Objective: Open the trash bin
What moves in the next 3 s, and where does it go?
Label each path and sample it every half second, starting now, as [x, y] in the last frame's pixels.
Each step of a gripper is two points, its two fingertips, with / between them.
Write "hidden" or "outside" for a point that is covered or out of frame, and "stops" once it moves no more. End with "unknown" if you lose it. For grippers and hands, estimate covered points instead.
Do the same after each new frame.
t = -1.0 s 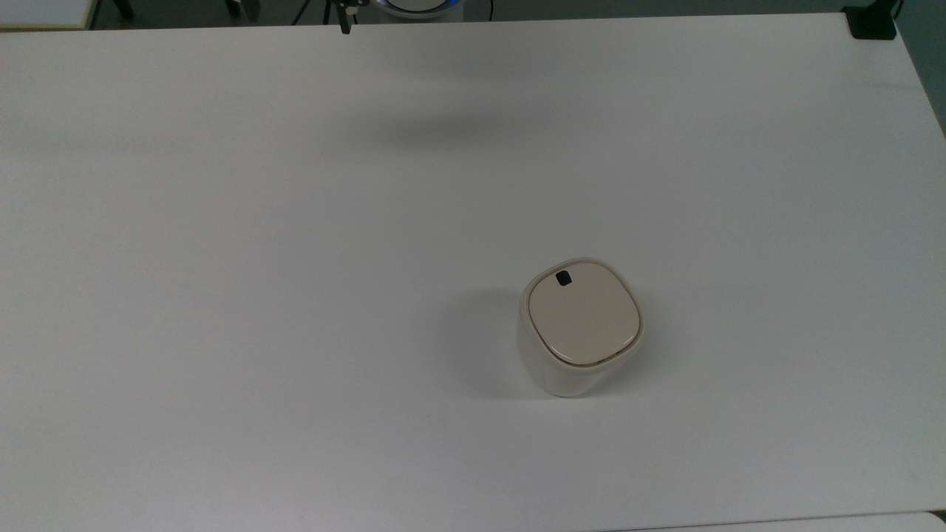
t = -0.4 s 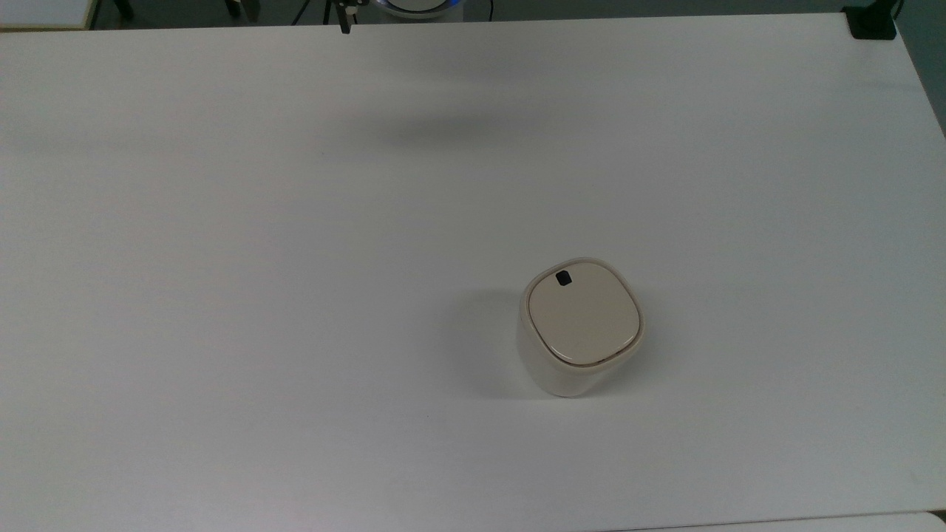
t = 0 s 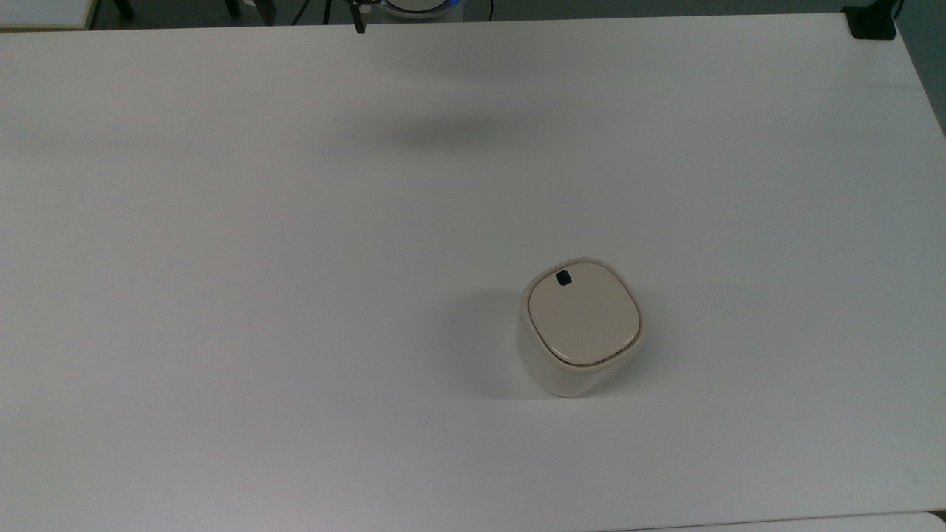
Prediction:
black robot gripper: [269, 24]/[361, 33] [283, 33]/[367, 37] [369, 94]/[393, 93] [483, 181]/[489, 180] [564, 248]/[570, 245] [566, 283]/[573, 281] [568, 263]/[573, 262]

